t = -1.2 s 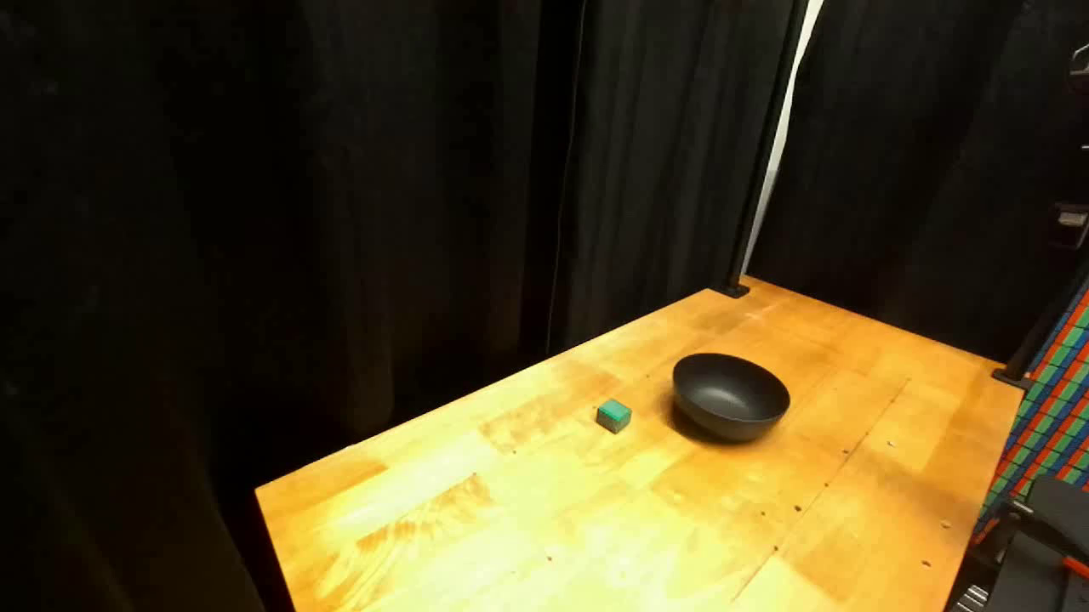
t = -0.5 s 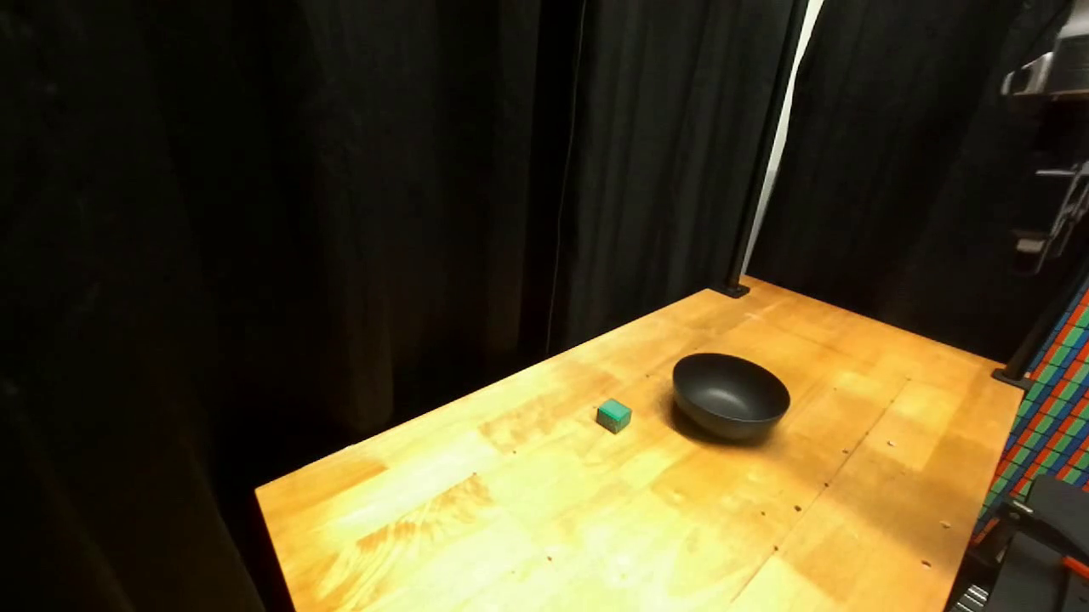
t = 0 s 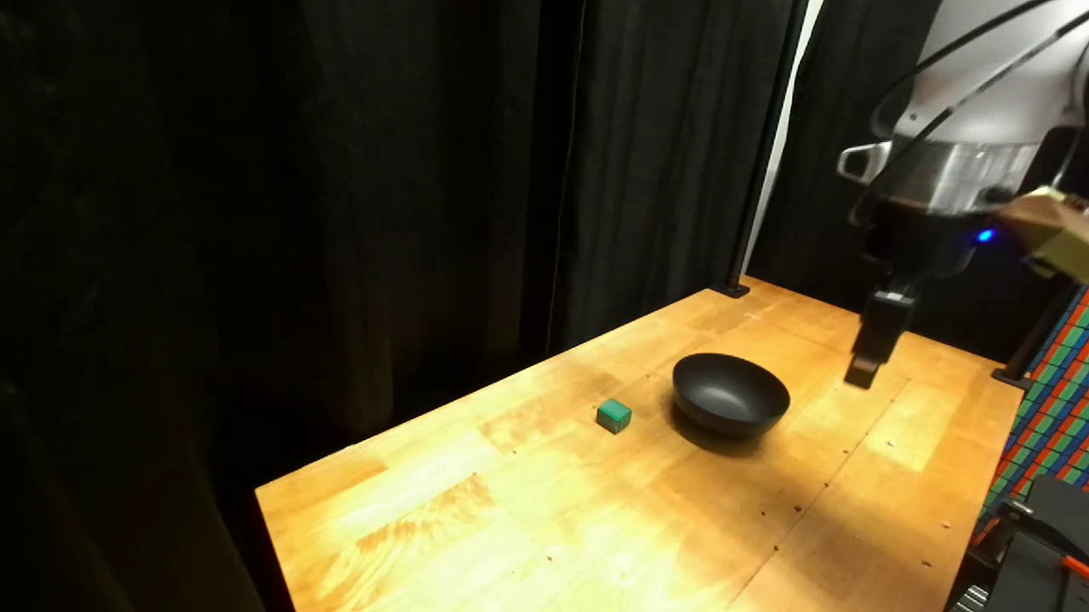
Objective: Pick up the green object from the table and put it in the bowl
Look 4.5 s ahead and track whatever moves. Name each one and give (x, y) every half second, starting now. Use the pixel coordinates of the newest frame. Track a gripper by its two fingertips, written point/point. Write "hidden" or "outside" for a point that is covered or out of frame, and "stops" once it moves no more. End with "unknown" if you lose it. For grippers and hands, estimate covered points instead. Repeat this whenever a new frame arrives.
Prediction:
green block: (614, 415) (614, 415) (614, 415) (614, 415) (614, 415) (612, 421) (628, 385) (686, 352) (740, 357) (735, 410)
gripper: (869, 344)/(855, 384) (744, 429)/(719, 478) (684, 405)/(649, 440) (652, 405)/(613, 434) (635, 404)/(594, 431) (620, 416)/(595, 431) (627, 398)/(608, 409) (697, 330)/(677, 340) (762, 346)/(738, 359) (811, 307)/(770, 328)

